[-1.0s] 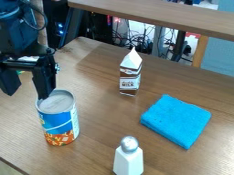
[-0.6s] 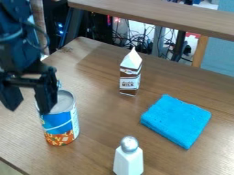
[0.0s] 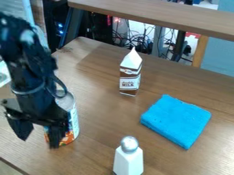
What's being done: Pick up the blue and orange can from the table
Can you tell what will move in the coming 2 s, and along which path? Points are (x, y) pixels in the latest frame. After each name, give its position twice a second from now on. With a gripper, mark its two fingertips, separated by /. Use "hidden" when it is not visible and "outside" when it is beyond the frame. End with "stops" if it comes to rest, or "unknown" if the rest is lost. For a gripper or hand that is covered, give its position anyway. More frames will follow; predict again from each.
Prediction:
blue and orange can: (58, 118) (58, 112) (56, 89) (51, 70) (42, 58)
black robot gripper: (24, 141)/(54, 148) (32, 126)/(62, 133) (34, 99)/(61, 102) (32, 83)/(57, 84) (24, 72)/(47, 73)

